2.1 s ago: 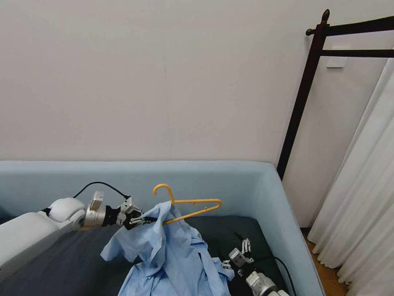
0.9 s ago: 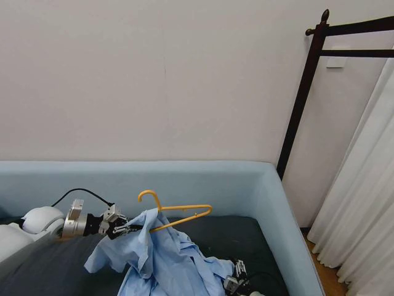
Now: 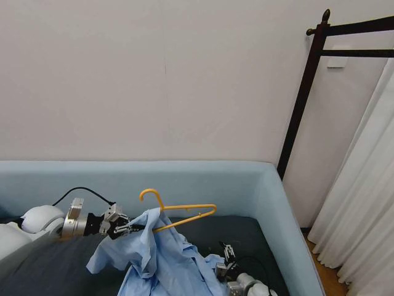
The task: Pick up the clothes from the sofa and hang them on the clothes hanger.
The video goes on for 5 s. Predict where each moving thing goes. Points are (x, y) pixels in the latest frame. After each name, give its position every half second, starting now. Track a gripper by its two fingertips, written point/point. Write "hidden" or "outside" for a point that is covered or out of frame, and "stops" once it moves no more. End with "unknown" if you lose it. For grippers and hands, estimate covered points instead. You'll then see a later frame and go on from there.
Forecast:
light blue shirt: (167, 265) (168, 264) (169, 264) (171, 258) (170, 258) (168, 258) stops
orange clothes hanger: (161, 216) (162, 214) (163, 214) (161, 205) (162, 201) (163, 198) (163, 198) (168, 199) stops
robot's left gripper: (145, 226)/(145, 227) (146, 225)/(146, 225) (147, 225)/(147, 225) (146, 216)/(147, 216) (147, 211)/(147, 211) (149, 209)/(149, 209) (148, 209)/(148, 210) (153, 210)/(153, 211) stops
robot's right gripper: (221, 244)/(217, 262) (220, 248)/(219, 259) (218, 256)/(218, 257) (243, 248)/(243, 249) (250, 263)/(246, 268) (251, 272)/(241, 291) (227, 244)/(213, 263) (217, 244)/(205, 263) (215, 244)/(206, 262) (213, 245)/(208, 257) (210, 254)/(210, 255)

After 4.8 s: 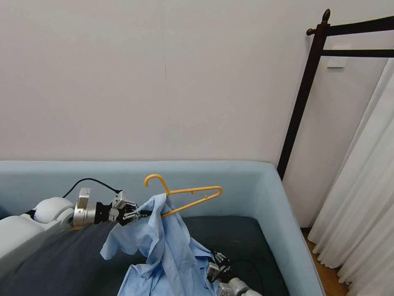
light blue shirt: (167, 256) (168, 255) (172, 253) (176, 248) (176, 243) (176, 236) (175, 228) (171, 201) (180, 184) (186, 184) (193, 189)
orange clothes hanger: (168, 200) (167, 199) (164, 200) (158, 206) (152, 210) (158, 200) (167, 181) (169, 142) (176, 132) (184, 140) (194, 151)
robot's left gripper: (153, 212)/(153, 212) (152, 212)/(152, 213) (148, 207)/(148, 208) (139, 218)/(139, 218) (135, 216)/(135, 217) (143, 212)/(143, 213) (150, 188)/(150, 189) (151, 150)/(151, 150) (158, 141)/(158, 141) (163, 146)/(163, 146) (175, 159)/(175, 160)
robot's right gripper: (211, 250)/(209, 255) (209, 255)/(209, 255) (224, 220)/(224, 220) (238, 193)/(238, 193) (243, 173)/(243, 174) (240, 160)/(240, 160) (213, 174)/(212, 174) (204, 202)/(204, 202) (208, 197)/(205, 199) (237, 170)/(220, 176) (243, 157)/(217, 164)

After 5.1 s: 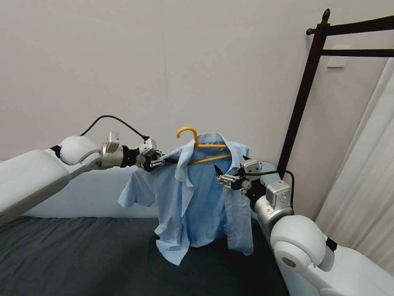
light blue shirt: (195, 191) (196, 193) (196, 194) (208, 196) (214, 197) (212, 198) (206, 199) (211, 208) (218, 215) (223, 220) (224, 221)
orange clothes hanger: (196, 153) (199, 157) (199, 159) (204, 156) (205, 153) (206, 153) (202, 152) (213, 162) (219, 172) (221, 178) (221, 180)
robot's left gripper: (176, 161)/(176, 161) (179, 165)/(179, 165) (178, 167)/(178, 167) (186, 167)/(186, 168) (185, 164)/(185, 164) (186, 161)/(186, 161) (182, 160)/(182, 161) (192, 169)/(192, 169) (198, 177)/(198, 178) (198, 181)/(198, 181) (200, 183)/(200, 184)
robot's right gripper: (243, 158)/(217, 165) (237, 160)/(225, 164) (234, 167)/(234, 167) (220, 160)/(220, 160) (214, 173)/(214, 173) (211, 174)/(209, 176) (231, 171)/(215, 185) (268, 146)/(249, 169) (271, 163)/(256, 184) (260, 176)/(251, 192) (252, 189)/(250, 192)

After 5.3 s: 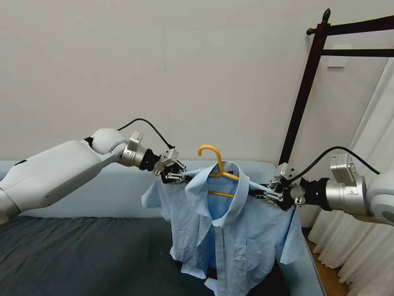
light blue shirt: (224, 221) (227, 215) (234, 211) (239, 208) (238, 209) (239, 209) (238, 209) (238, 208) (238, 208) (239, 202) (245, 190)
orange clothes hanger: (220, 180) (224, 168) (234, 159) (238, 154) (239, 155) (239, 157) (238, 156) (238, 156) (238, 154) (238, 147) (249, 132)
robot's left gripper: (199, 183)/(199, 183) (200, 165)/(198, 177) (188, 144)/(187, 169) (193, 156)/(206, 179) (187, 157)/(207, 175) (195, 154)/(216, 170) (205, 156)/(218, 167) (214, 166)/(216, 168) (213, 170)/(213, 170) (212, 175)/(212, 175) (202, 155)/(209, 159)
robot's right gripper: (250, 190)/(249, 191) (252, 180)/(251, 181) (260, 173)/(259, 174) (262, 168)/(260, 169) (261, 171)/(260, 171) (261, 171)/(259, 171) (260, 169)/(259, 170) (260, 170)/(258, 170) (261, 168)/(259, 168) (259, 159)/(257, 159) (268, 144)/(266, 144)

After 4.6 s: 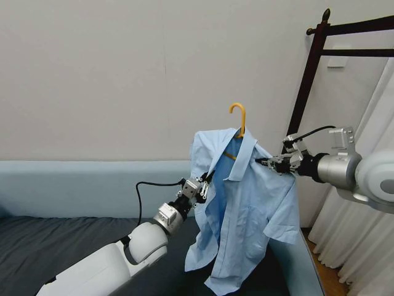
light blue shirt: (239, 201) (247, 190) (269, 173) (290, 174) (298, 175) (300, 165) (300, 144) (300, 141) (299, 143) stops
orange clothes hanger: (238, 146) (252, 131) (276, 112) (304, 107) (320, 108) (323, 99) (326, 75) (329, 74) (328, 77) stops
robot's left gripper: (212, 172)/(212, 172) (199, 158)/(208, 162) (150, 184)/(175, 188) (119, 251)/(149, 246) (121, 259)/(151, 252) (121, 260)/(151, 253) (115, 253)/(146, 250) (107, 244)/(139, 241) (107, 247)/(139, 242) (108, 250)/(140, 246) (119, 250)/(151, 247)
robot's right gripper: (260, 156)/(259, 157) (270, 145)/(268, 145) (297, 116)/(296, 116) (323, 127)/(321, 127) (328, 128)/(326, 128) (335, 107)/(333, 108) (331, 83)/(329, 84) (331, 83)/(329, 83) (333, 93)/(330, 93) (323, 82)/(305, 82) (283, 144)/(261, 142)

